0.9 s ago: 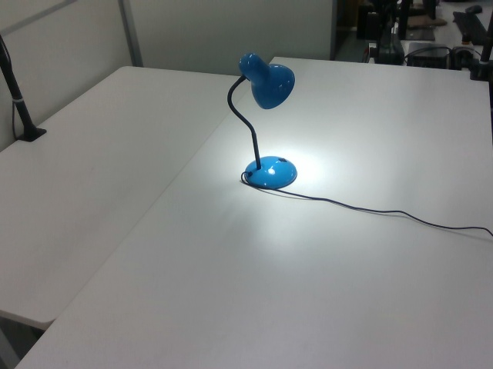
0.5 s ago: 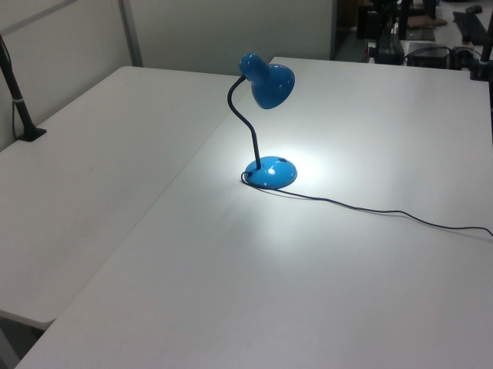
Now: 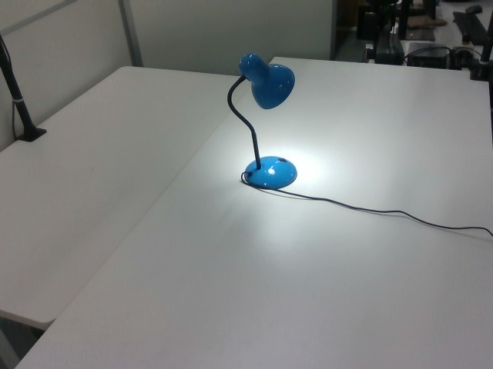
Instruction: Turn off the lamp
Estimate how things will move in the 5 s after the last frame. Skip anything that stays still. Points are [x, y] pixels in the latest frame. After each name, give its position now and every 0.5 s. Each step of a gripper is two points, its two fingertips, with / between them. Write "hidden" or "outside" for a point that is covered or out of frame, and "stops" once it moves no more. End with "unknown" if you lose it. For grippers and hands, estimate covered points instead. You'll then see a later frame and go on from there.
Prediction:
gripper: [384, 48]/[371, 59] [377, 59]/[374, 63] [346, 84]/[346, 84] [320, 118]/[320, 118] [300, 143]/[300, 143] [288, 154]/[288, 154] [283, 160]/[283, 160] [283, 162]/[283, 162] [284, 162]/[284, 162] [292, 165]/[292, 165] [317, 131]/[317, 132]

